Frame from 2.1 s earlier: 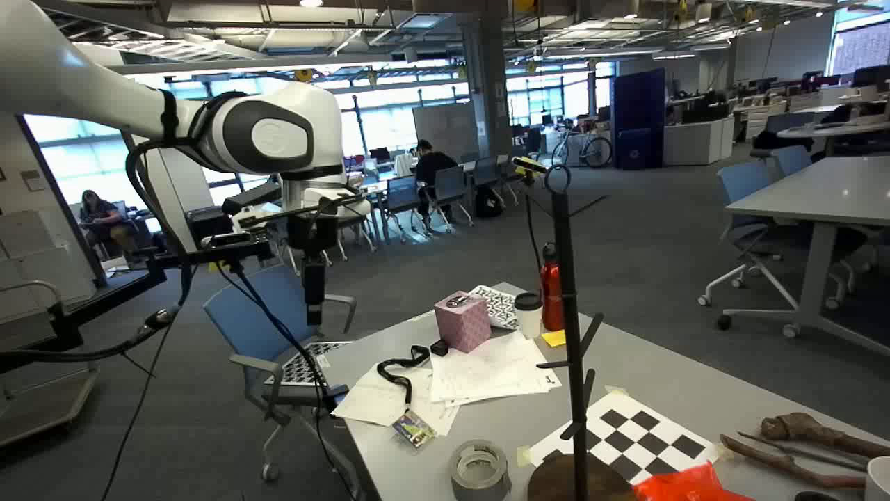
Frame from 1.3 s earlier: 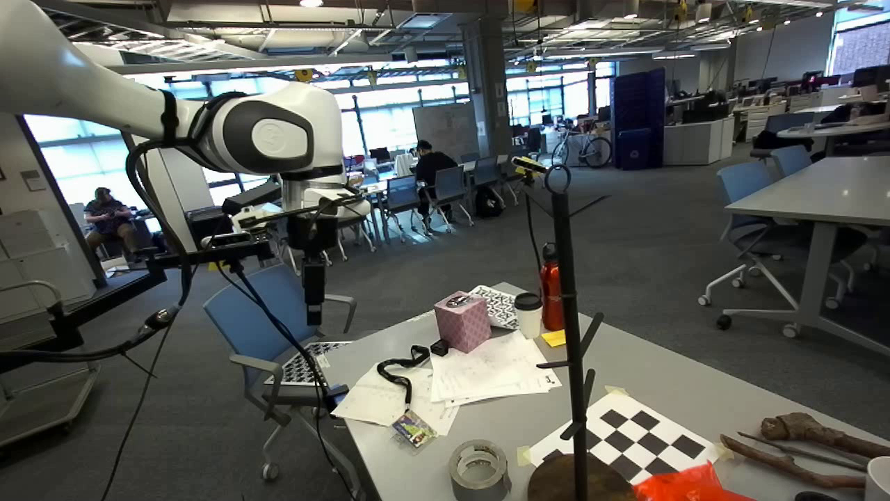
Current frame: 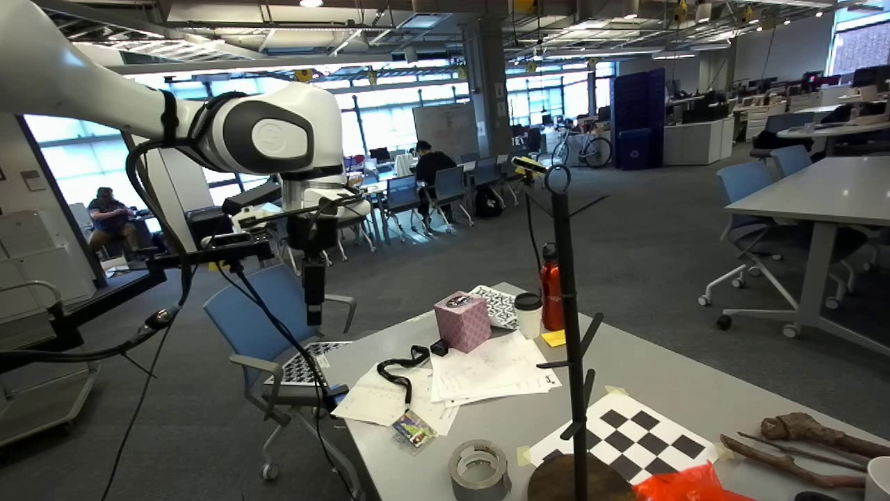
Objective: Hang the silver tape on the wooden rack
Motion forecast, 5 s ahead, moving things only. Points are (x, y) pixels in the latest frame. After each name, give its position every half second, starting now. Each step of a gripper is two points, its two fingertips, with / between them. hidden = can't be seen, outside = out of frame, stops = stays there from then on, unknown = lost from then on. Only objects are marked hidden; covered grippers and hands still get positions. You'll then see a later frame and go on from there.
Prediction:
gripper: (316, 323)/(315, 305) (316, 323)/(315, 305) (317, 324)/(316, 305) (330, 333)/(328, 312) (359, 364)/(353, 342) (386, 387)/(377, 363) (386, 389)/(377, 365) (404, 403)/(393, 378) (435, 434)/(420, 407) (439, 435)/(423, 408) (444, 453)/(428, 425)

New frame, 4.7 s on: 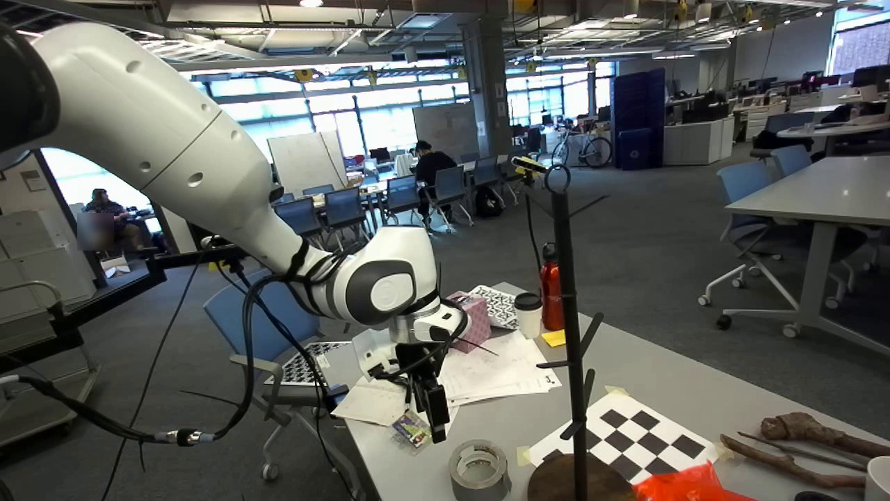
silver duct tape roll: (480, 472) (480, 472) (480, 472) (480, 472) (480, 472) (479, 472) (477, 469) (473, 468) (463, 472) (454, 461) (449, 441)
gripper: (439, 439)/(424, 412) (447, 459)/(430, 430) (454, 455)/(435, 429) (470, 453)/(449, 429) (483, 458)/(460, 434) (480, 470)/(459, 446) (471, 463)/(462, 453) (467, 463)/(463, 459) (455, 472)/(452, 467) (448, 461)/(444, 456) (446, 431)/(443, 427)

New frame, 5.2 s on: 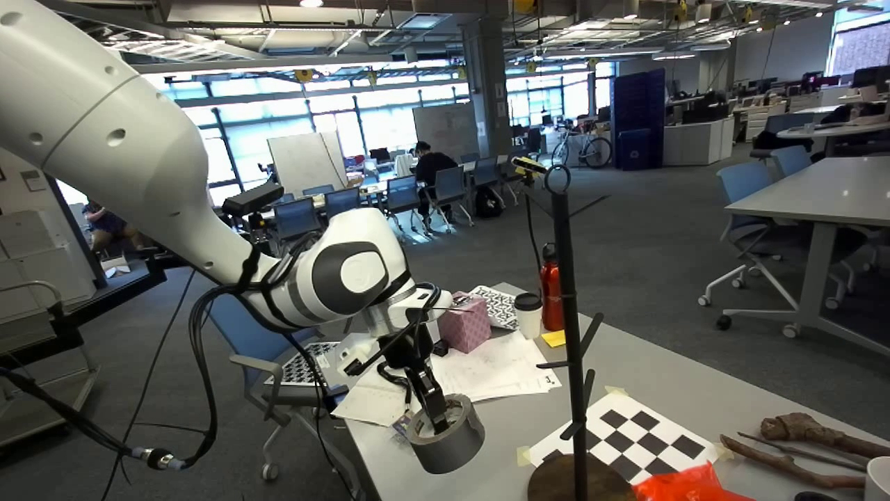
silver duct tape roll: (446, 433) (462, 426) (478, 420) (483, 420) (494, 418) (520, 429) (531, 437) (536, 444) (540, 446) stops
gripper: (444, 431)/(441, 426) (448, 432)/(445, 428) (475, 418)/(471, 414) (477, 418)/(473, 413) (490, 416)/(485, 412) (515, 426)/(510, 421) (527, 433)/(522, 428) (526, 439)/(520, 434) stops

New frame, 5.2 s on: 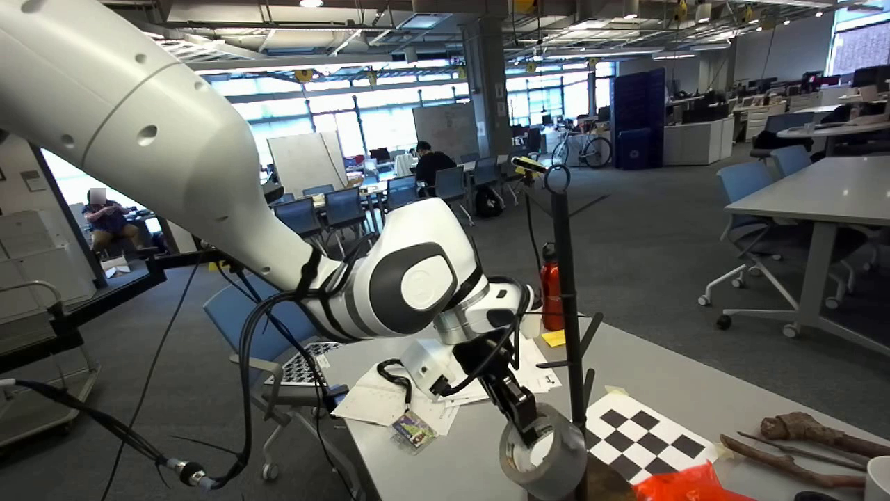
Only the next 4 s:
silver duct tape roll: (544, 452) (559, 455) (574, 458) stops
gripper: (531, 440)/(523, 432) (541, 440)/(514, 418) (540, 445)/(509, 417) (524, 457)/(500, 428) (488, 454)/(471, 428) (450, 437)/(442, 413) (424, 393)/(425, 372) (416, 376)/(419, 357) (415, 377)/(419, 358)

